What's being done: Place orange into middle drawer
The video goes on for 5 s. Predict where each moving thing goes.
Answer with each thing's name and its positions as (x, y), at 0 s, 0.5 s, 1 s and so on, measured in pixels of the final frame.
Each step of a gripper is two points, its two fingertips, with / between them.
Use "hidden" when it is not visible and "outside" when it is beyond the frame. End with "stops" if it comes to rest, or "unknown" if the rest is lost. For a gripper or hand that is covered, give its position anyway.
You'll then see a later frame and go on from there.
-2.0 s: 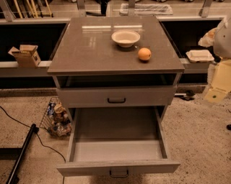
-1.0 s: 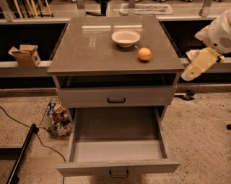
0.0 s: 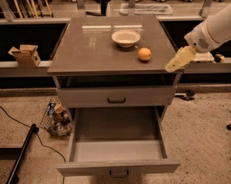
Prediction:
orange: (144, 54) (144, 54) (144, 54) (144, 54) (144, 54) (144, 54) (144, 54) (144, 56) (145, 56) (146, 57) (145, 63)
robot gripper with cream fingers: (167, 70)/(185, 37) (158, 66)/(178, 38) (149, 63)/(170, 38) (142, 62)/(163, 40) (138, 61)/(157, 41) (133, 61)/(151, 43) (130, 63)/(145, 45) (133, 60)/(140, 51) (137, 58)/(143, 51) (138, 59)/(143, 51) (136, 65)/(142, 56)

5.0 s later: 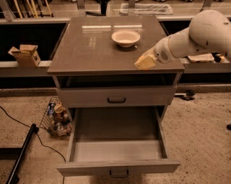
orange: (145, 63) (142, 78) (137, 91) (132, 104) (127, 116) (121, 123) (115, 130) (111, 133) (108, 136) stops
robot gripper with cream fingers: (136, 65)/(142, 56) (133, 82)/(140, 70) (129, 96)/(136, 84) (124, 109)/(131, 96) (119, 122)/(126, 109) (114, 128)/(120, 116) (109, 135)/(114, 124) (105, 138)/(110, 127) (102, 141)/(107, 131) (101, 141)/(107, 131) (101, 141)/(108, 130)

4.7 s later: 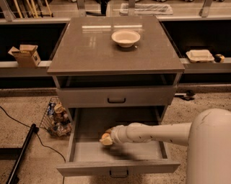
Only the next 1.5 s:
robot gripper with cream fingers: (101, 141)/(106, 131) (101, 142)/(109, 129) (101, 143)/(112, 127) (101, 143)/(114, 125)

